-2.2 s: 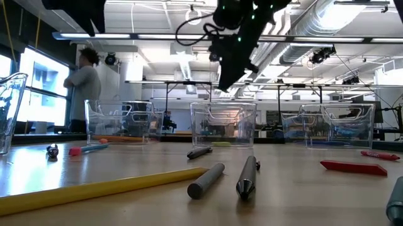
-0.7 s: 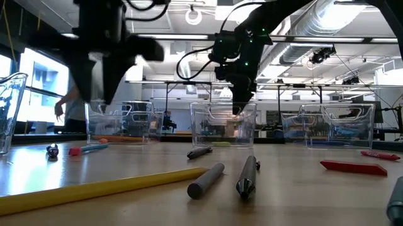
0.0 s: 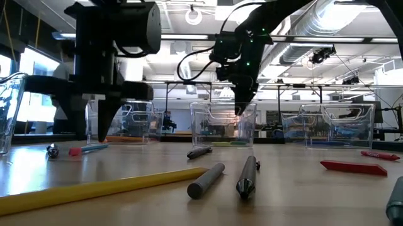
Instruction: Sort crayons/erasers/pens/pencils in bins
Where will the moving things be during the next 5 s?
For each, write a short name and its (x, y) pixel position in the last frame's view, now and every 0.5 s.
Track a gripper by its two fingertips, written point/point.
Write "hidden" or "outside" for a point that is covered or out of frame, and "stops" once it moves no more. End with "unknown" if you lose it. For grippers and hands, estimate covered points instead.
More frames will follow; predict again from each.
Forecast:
blue pencil with pink eraser cap: (89, 149) (89, 149) (97, 144) (124, 110) (142, 68) (132, 91) (125, 110) (122, 127) (121, 140) stops
robot's left gripper: (87, 142)/(104, 142) (89, 155)/(103, 155) (102, 154)/(103, 154) (133, 114)/(133, 113) (145, 68)/(145, 68) (136, 83)/(136, 83) (129, 109)/(129, 109) (126, 118)/(128, 118) (124, 117)/(128, 117) (141, 90)/(143, 89) (140, 84)/(143, 83)
robot's right gripper: (237, 114)/(239, 114) (240, 107)/(242, 107) (243, 96)/(244, 96) (244, 96)/(244, 96) (238, 94)/(239, 95) (227, 89)/(231, 91) (224, 87)/(229, 90) (216, 82)/(223, 86) (216, 79)/(224, 84) (251, 85)/(257, 89) (299, 94)/(302, 95)

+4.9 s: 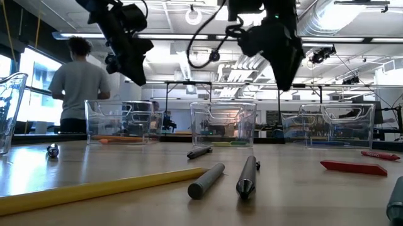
red crayon with paper wrapper: (380, 155) (380, 155) (380, 155) (380, 155) (382, 155) (377, 154) (336, 136) (271, 78) (240, 27) hidden hidden
robot's left gripper: (140, 84)/(143, 82) (146, 81)/(149, 80) (150, 78)/(153, 76) (153, 73)/(155, 71) (152, 66)/(154, 64) (148, 60)/(151, 57) (144, 57)/(149, 46) (176, 27)/(181, 7) (197, 4)/outside outside outside
robot's right gripper: (284, 90)/(288, 91) (322, 96)/(330, 99) (357, 122)/(373, 123) (369, 148)/(386, 149) (379, 158)/(394, 158) (385, 158)/(387, 158) (332, 144)/(332, 144) (262, 81)/(262, 81) (232, 2)/(232, 2) outside outside

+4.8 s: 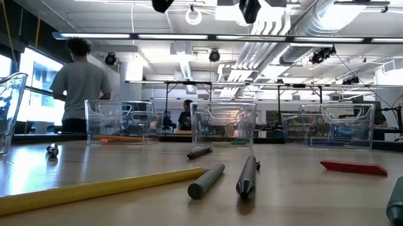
red crayon with paper wrapper: hidden hidden hidden (143, 3) (84, 7) hidden hidden hidden hidden hidden hidden
robot's left gripper: outside outside outside outside (118, 4)/(118, 3) (9, 16)/(9, 16) outside outside outside outside (82, 34)/(87, 25)
robot's right gripper: outside outside outside outside outside/(215, 15) (216, 24)/(219, 40) (218, 32)/(222, 47) (219, 32)/(224, 48) (227, 21)/(233, 35) (221, 37)/(229, 50) (210, 70)/(222, 81)

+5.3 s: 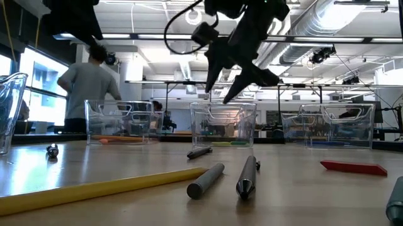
black pen: (200, 153) (200, 153) (200, 153) (200, 153) (201, 153) (202, 153) (203, 153) (209, 154) (222, 155) (245, 155) (269, 155)
robot's left gripper: (97, 46)/(102, 40) (103, 52)/(107, 49) (104, 56)/(107, 54) (104, 58)/(107, 57) stops
robot's right gripper: (208, 92)/(224, 101) (201, 116)/(219, 125) (201, 122)/(218, 130) (195, 139)/(213, 147) (212, 146)/(226, 151) (214, 146)/(222, 149) (201, 138)/(214, 143) (211, 149)/(221, 152) (217, 150)/(220, 151) (253, 155)/(257, 155) (260, 156)/(266, 155)

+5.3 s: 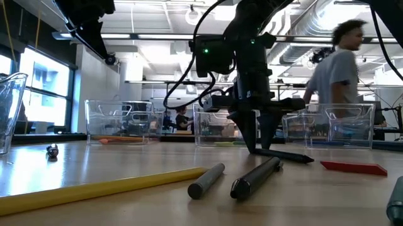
black pen: (283, 155) (292, 155) (284, 129) (284, 105) (297, 92) (308, 84) (310, 100) (312, 113) (312, 125) (313, 136) (313, 141)
robot's left gripper: (104, 58)/(106, 58) (104, 58)/(106, 58) (104, 58)/(106, 58) (104, 58)/(106, 58) (103, 59)/(108, 57) (104, 64)/(110, 62) (105, 73)/(113, 72) (106, 86)/(114, 85) (114, 88)/(123, 85) (143, 70)/(152, 63) (163, 29)/(169, 20)
robot's right gripper: (257, 156)/(268, 155) (261, 155)/(263, 155) (251, 119)/(252, 119) (258, 86)/(259, 86) (275, 66)/(275, 66) (292, 76)/(293, 76) (300, 92)/(300, 92) (295, 108)/(296, 108) (302, 120)/(303, 120) (296, 115)/(301, 115) (283, 94)/(289, 95)

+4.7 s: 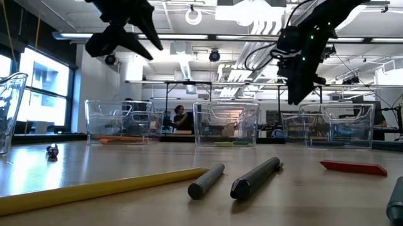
yellow pencil: (101, 188) (101, 188) (101, 188) (101, 188) (101, 188) (101, 188) (101, 188) (101, 188) (101, 188) (104, 183) (107, 178)
gray crayon: (206, 181) (206, 181) (206, 181) (206, 181) (206, 181) (206, 181) (206, 181) (206, 181) (208, 181) (218, 182) (223, 182)
robot's left gripper: (155, 60)/(163, 52) (160, 17)/(166, 7) outside outside (122, 28)/(129, 16) (112, 67)/(123, 54) (123, 110)/(137, 100) (131, 154)/(152, 145) (105, 222)/outside (115, 213)/(115, 214) (127, 202)/(127, 203)
robot's right gripper: (290, 105)/(295, 105) (279, 91)/(285, 93) (273, 86)/(280, 89) (272, 85)/(280, 88) (273, 86)/(280, 88) (274, 86)/(281, 88) (274, 86)/(281, 89) (275, 87)/(281, 89) (275, 87)/(281, 89) (275, 87)/(281, 89) (279, 87)/(285, 89)

